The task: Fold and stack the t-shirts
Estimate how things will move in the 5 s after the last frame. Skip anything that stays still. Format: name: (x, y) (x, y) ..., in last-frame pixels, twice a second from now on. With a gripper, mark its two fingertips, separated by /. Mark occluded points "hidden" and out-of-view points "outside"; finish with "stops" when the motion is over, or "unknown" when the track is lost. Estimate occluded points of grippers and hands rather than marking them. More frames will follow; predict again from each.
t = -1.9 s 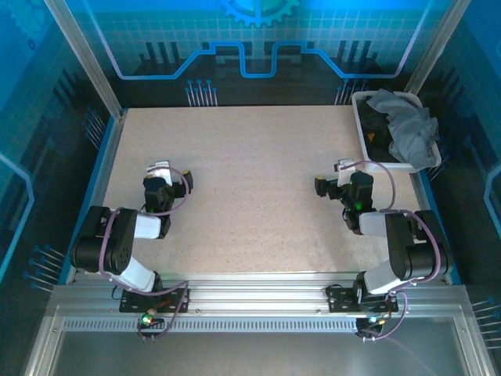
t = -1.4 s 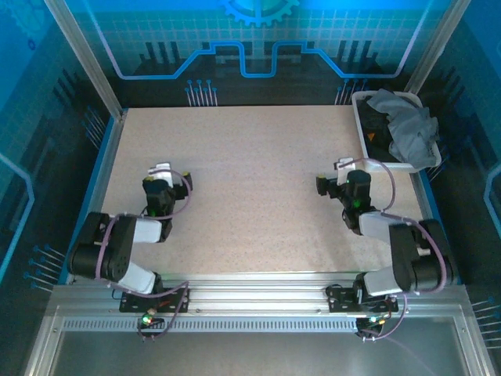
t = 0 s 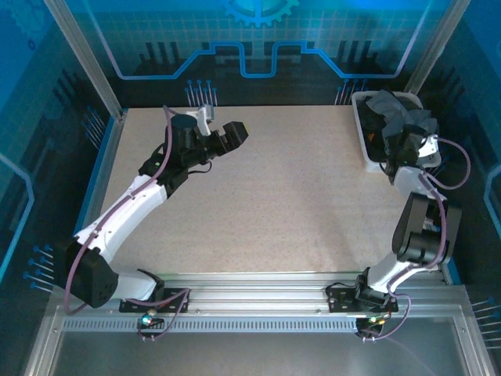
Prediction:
gray t-shirt: (405, 125) (395, 129) (269, 187) (233, 194) (233, 194) (232, 194) (239, 190) (249, 193) (257, 196) (262, 196) (263, 196)
robot's left gripper: (230, 139)/(247, 130) (231, 146)/(247, 137) (198, 161)/(220, 148) (177, 195)/(195, 183) (188, 215)/(197, 200) (191, 208)/(191, 208) (182, 191)/(182, 190) (175, 195)/(176, 195) (164, 181)/(164, 180) (207, 218)/(217, 206) (215, 217)/(217, 215)
robot's right gripper: (401, 141)/(401, 142) (382, 97)/(382, 97) (228, 124)/(232, 125) (247, 155)/(263, 157) (277, 221)/(293, 219) (276, 223)/(277, 223) (295, 192)/(296, 192) (326, 174)/(326, 174) (331, 157)/(331, 158) (333, 165)/(346, 174) (325, 188)/(339, 195)

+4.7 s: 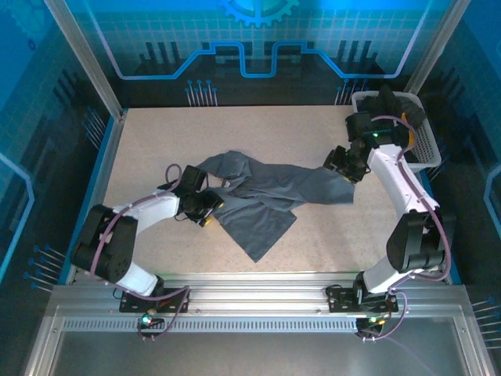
gray t-shirt: (263, 196) (263, 196) (250, 194) (247, 188) (263, 183) (262, 175) (260, 174) (257, 172) (250, 148) (246, 133) (256, 150)
robot's left gripper: (210, 218)/(220, 206) (216, 208)/(216, 208) (189, 198)/(189, 198) (187, 174)/(187, 174) (170, 173)/(170, 173) (164, 177)/(164, 176) (166, 180)/(166, 180) (172, 169)/(172, 169) (158, 112)/(158, 112) (80, 62)/(80, 61) (150, 42)/(152, 27)
robot's right gripper: (329, 168)/(343, 177) (326, 193)/(340, 201) (327, 203)/(342, 210) (332, 180)/(332, 180) (339, 150)/(339, 150) (329, 116)/(340, 123) (326, 190)/(345, 199) (320, 193)/(321, 193) (340, 116)/(341, 116) (394, 98)/(395, 99) (347, 52)/(360, 63)

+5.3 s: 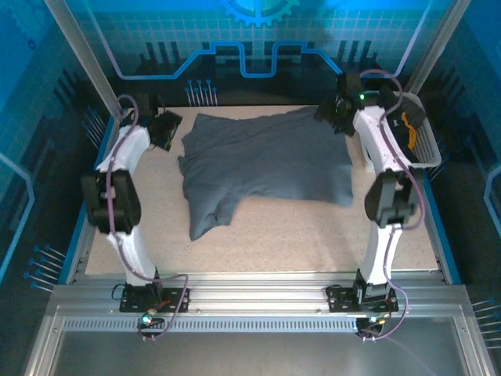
gray t-shirt: (261, 161) (262, 161) (262, 161) (258, 170) (258, 175) (258, 175) (257, 176) (252, 182) (254, 187) stops
robot's left gripper: (171, 140)/(178, 123) (190, 206)/(197, 194) (203, 215)/(203, 215) (198, 233)/(198, 233) (187, 232)/(191, 223) (183, 247)/(188, 238) (193, 203)/(197, 195) (176, 219)/(179, 212) (173, 181)/(177, 171) (184, 164)/(187, 154) (184, 168)/(188, 158)
robot's right gripper: (321, 117)/(342, 128) (327, 190)/(345, 198) (331, 187)/(346, 193) (318, 201)/(332, 204) (328, 206)/(345, 210) (346, 216)/(360, 223) (311, 202)/(323, 205) (303, 216)/(316, 218) (293, 197)/(308, 200) (278, 179)/(293, 184) (277, 181)/(292, 187)

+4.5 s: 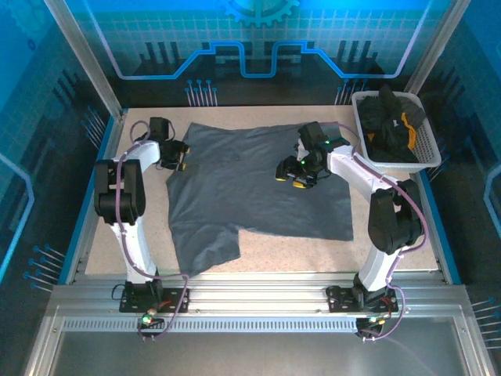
robot's left gripper: (184, 164)/(187, 154) (184, 168)/(187, 158) (186, 167)/(188, 162) (187, 153)/(187, 153) (194, 97)/(194, 96) (198, 107)/(197, 92) (191, 192)/(198, 178) (177, 273)/(187, 260) (186, 272)/(190, 268) (192, 248)/(192, 248) (193, 244)/(193, 244)
robot's right gripper: (278, 179)/(293, 184) (277, 181)/(292, 187) (280, 194)/(295, 200) (285, 203)/(300, 207) (286, 190)/(302, 194) (287, 188)/(303, 193) (311, 197)/(326, 203) (309, 207)/(324, 214) (311, 212)/(327, 219) (330, 216)/(345, 226) (345, 233)/(354, 244)

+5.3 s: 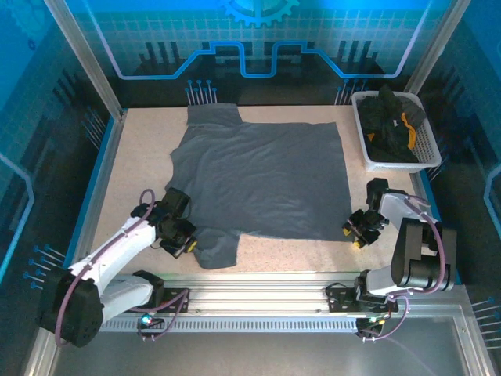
gray t-shirt: (253, 183) (253, 184) (257, 173) (256, 165) (255, 163) (255, 162) (255, 162) (255, 162) (255, 162) (255, 162) (251, 165)
robot's left gripper: (192, 246)/(192, 246) (190, 257)/(190, 257) (201, 194)/(201, 194) (194, 162)/(194, 161) (187, 161)/(187, 161) (182, 160)/(183, 160) (183, 163)/(183, 163) (181, 160)/(181, 160) (167, 174)/(176, 160) (173, 211)/(179, 202) (170, 201)/(170, 201)
robot's right gripper: (347, 234)/(354, 242) (352, 234)/(352, 235) (350, 209)/(351, 209) (348, 196)/(349, 196) (347, 188)/(348, 188) (346, 186)/(346, 186) (344, 184)/(344, 185) (344, 184)/(344, 184) (340, 166)/(355, 178) (341, 197)/(355, 209) (343, 202)/(343, 202)

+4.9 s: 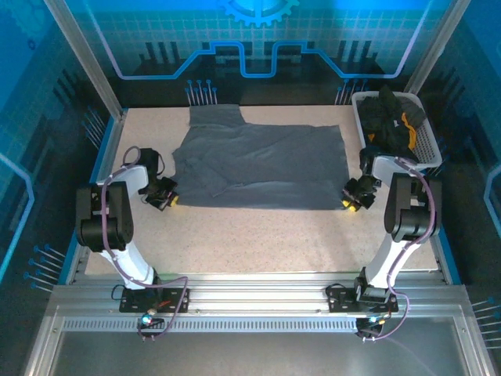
gray t-shirt: (258, 163) (225, 172) (230, 186) stops
robot's left gripper: (174, 201)/(174, 201) (143, 223)/(143, 222) (144, 242)/(144, 239) (156, 217)/(161, 202) (183, 233)/(186, 218) (185, 232)/(187, 221) (186, 221)/(186, 220) (199, 190)/(199, 190) (205, 191)/(205, 191) (210, 190)/(210, 190) (207, 187)/(207, 187)
robot's right gripper: (346, 206)/(350, 208) (316, 210)/(316, 210) (324, 225)/(330, 228) (281, 192)/(295, 197) (249, 190)/(260, 195) (249, 189)/(260, 194) (251, 190)/(262, 195) (258, 188)/(269, 194) stops

